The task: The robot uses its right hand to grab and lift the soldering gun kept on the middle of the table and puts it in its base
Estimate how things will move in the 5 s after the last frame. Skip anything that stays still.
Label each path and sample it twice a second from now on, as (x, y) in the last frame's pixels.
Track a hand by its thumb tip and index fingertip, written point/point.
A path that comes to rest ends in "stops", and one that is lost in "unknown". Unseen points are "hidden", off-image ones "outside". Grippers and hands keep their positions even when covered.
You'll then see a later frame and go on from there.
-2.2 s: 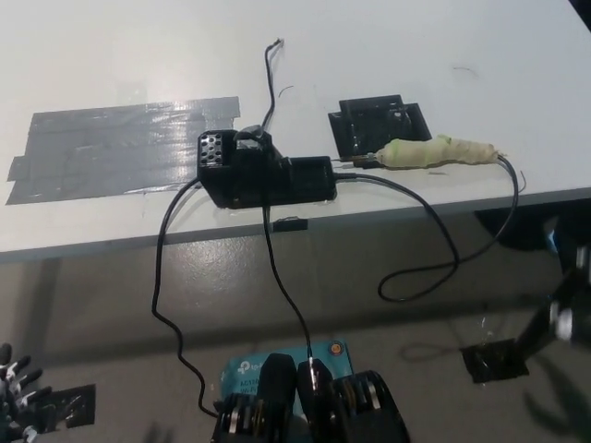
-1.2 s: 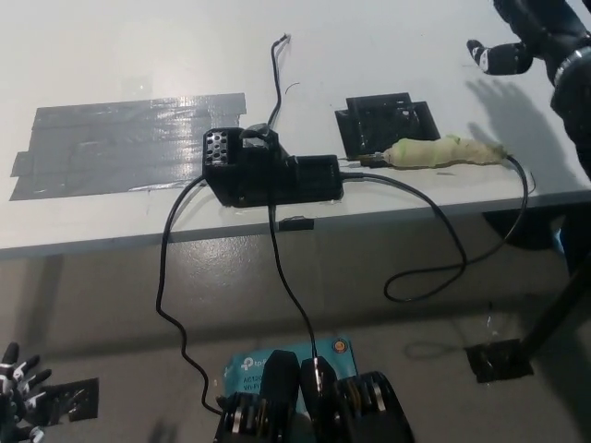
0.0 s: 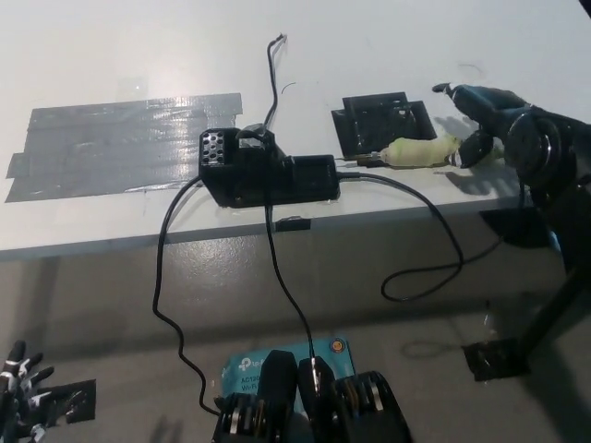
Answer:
soldering iron with yellow taped handle: (434, 153) (434, 154) (434, 156) (430, 156) (430, 156) (429, 158) (436, 162) (446, 164) (456, 164) (443, 123) (424, 104)
left robot hand: (37, 437)/(20, 343) (39, 437)/(24, 343) (45, 438)/(34, 343) (51, 441)/(42, 345) (56, 441)/(55, 345) (65, 441)/(69, 351) (67, 441)/(77, 358) stops
right robot hand: (447, 160)/(433, 89) (426, 186)/(424, 126) (432, 182)/(438, 133) (433, 176)/(436, 138) (442, 174)/(437, 138) (443, 175)/(435, 143) (447, 181)/(441, 146) (459, 184)/(452, 149) (470, 181)/(461, 147) (460, 142)/(450, 109) (444, 125)/(430, 88)

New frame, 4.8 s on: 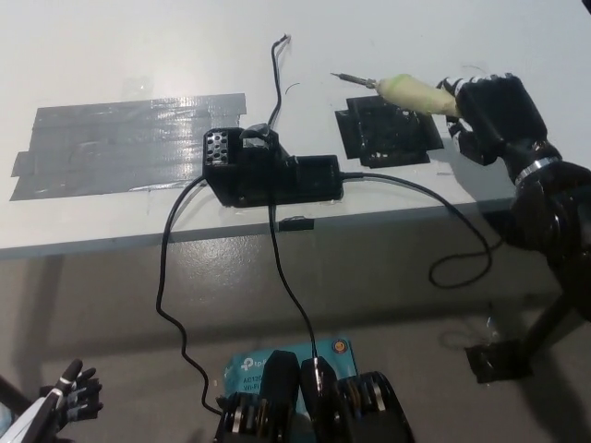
soldering iron with yellow taped handle: (432, 101) (413, 109) (399, 120) (395, 100) (384, 106) (375, 121) (375, 125) (347, 125) (336, 126) (323, 122) (317, 119)
left robot hand: (65, 441)/(78, 362) (66, 441)/(79, 360) (69, 441)/(79, 357) (73, 441)/(82, 357) (72, 441)/(86, 348) (73, 441)/(89, 346) (79, 441)/(95, 346) (85, 441)/(100, 349) (90, 441)/(106, 351) (94, 441)/(117, 348) (99, 439)/(130, 344)
right robot hand: (452, 121)/(440, 86) (432, 130)/(416, 92) (422, 139)/(404, 99) (419, 118)/(395, 82) (411, 123)/(382, 89) (401, 132)/(375, 97) (401, 135)/(376, 102) (375, 136)/(347, 103) (364, 136)/(335, 104) (349, 131)/(320, 102) (341, 128)/(312, 98)

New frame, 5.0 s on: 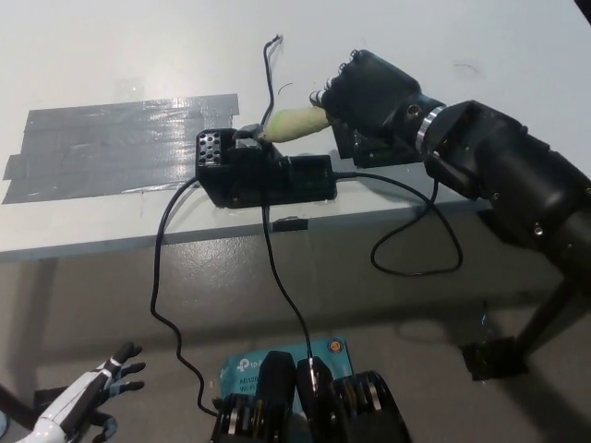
soldering iron with yellow taped handle: (317, 119) (309, 118) (296, 118) (298, 116) (311, 113) (313, 113) (318, 113) (313, 113) stops
left robot hand: (99, 439)/(130, 344) (103, 438)/(139, 343) (110, 440)/(145, 346) (112, 441)/(147, 348) (117, 441)/(149, 352) (118, 441)/(147, 356) (116, 441)/(145, 363) (106, 441)/(136, 365) (97, 441)/(126, 365) (91, 441)/(109, 362) (86, 441)/(101, 362)
right robot hand: (341, 128)/(312, 98) (333, 127)/(306, 97) (320, 126)/(288, 98) (315, 132)/(279, 99) (295, 157)/(251, 116) (283, 187)/(244, 147) (314, 235)/(280, 192) (509, 380)/(480, 309) (547, 404)/(544, 344) (563, 392)/(568, 340) (568, 385)/(576, 335)

